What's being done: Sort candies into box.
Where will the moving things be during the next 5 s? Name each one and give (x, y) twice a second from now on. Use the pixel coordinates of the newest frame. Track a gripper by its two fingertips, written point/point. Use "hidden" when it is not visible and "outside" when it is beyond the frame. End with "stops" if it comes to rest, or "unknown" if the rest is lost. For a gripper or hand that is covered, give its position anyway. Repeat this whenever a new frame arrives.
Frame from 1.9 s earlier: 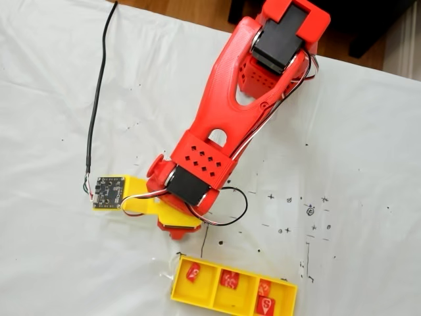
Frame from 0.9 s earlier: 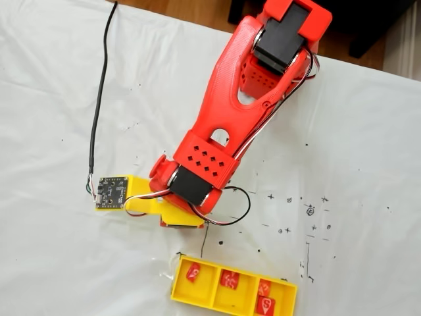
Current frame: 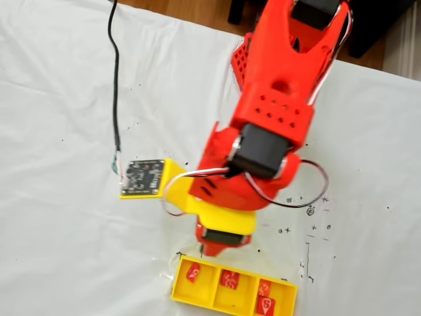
red and yellow robot gripper: (208, 254)/(209, 240) (223, 293)/(224, 278) (236, 310)/(236, 295) (235, 311)/(236, 296) (235, 312)/(235, 294) (236, 314)/(235, 292) (232, 304)/(231, 282) (209, 247)/(209, 238) (192, 217)/(193, 210) (177, 193)/(177, 187) (164, 179)/(165, 167)

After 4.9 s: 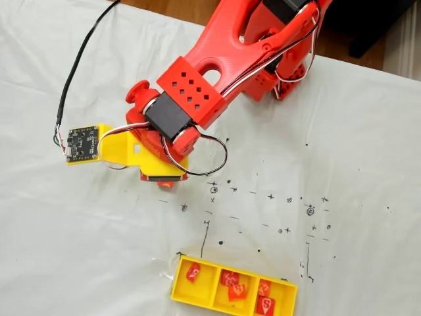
red and yellow robot gripper: (165, 174)/(165, 168) (162, 198)/(165, 165) (164, 201)/(165, 168) (167, 199)/(167, 168) (170, 198)/(168, 168) (167, 199)/(166, 169) (165, 193)/(165, 171) (165, 187)/(165, 171) (168, 194)/(168, 180) (184, 236)/(185, 221) (191, 273)/(193, 258)

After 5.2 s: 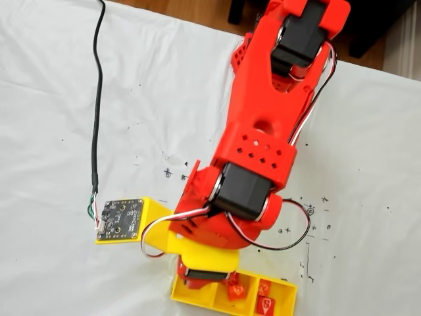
red and yellow robot gripper: (193, 287)/(195, 272) (200, 305)/(201, 290) (200, 305)/(201, 290) (199, 304)/(201, 288) (208, 315)/(201, 286) (201, 291)/(201, 282) (243, 223)/(243, 218) (259, 172)/(258, 168) (263, 163)/(262, 159) stops

